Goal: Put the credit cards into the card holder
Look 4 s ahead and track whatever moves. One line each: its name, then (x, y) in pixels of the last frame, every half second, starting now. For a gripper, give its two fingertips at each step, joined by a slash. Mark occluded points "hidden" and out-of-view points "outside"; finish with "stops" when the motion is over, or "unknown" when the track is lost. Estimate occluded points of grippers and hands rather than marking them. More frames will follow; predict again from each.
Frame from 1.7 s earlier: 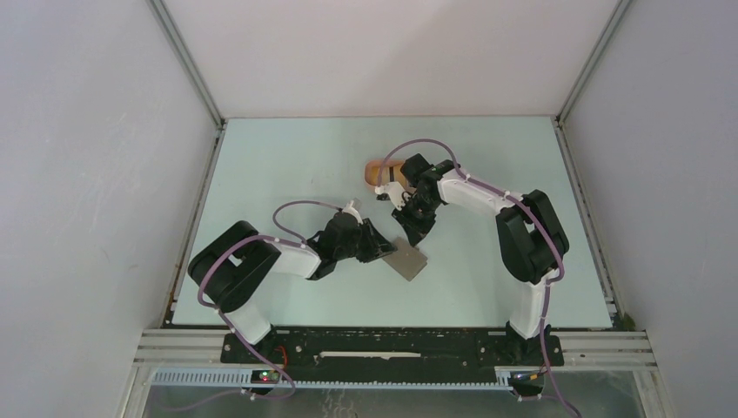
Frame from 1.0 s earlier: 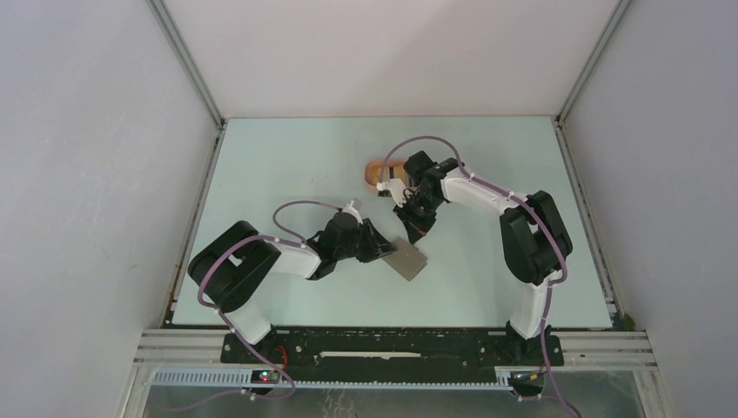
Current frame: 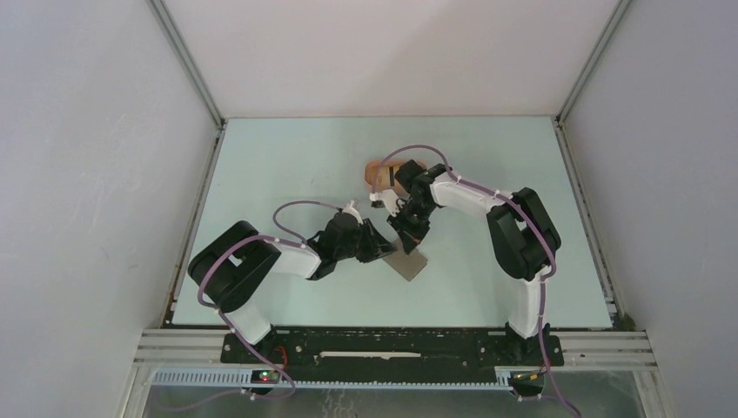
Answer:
robot's left gripper: (392, 250)/(395, 248) (392, 250)/(395, 248) (392, 250)/(395, 249) (393, 250)/(396, 249) (392, 250)/(397, 248) (390, 245)/(397, 243) (350, 226)/(368, 229) (300, 205)/(329, 211) (291, 206)/(323, 213)
robot's right gripper: (406, 253)/(406, 253) (406, 255)/(406, 255) (406, 255)/(406, 255) (407, 255)/(407, 255) (408, 255)/(408, 255) (407, 255)/(409, 254) (417, 225)/(422, 213) (465, 179)/(492, 157) (476, 170)/(508, 154)

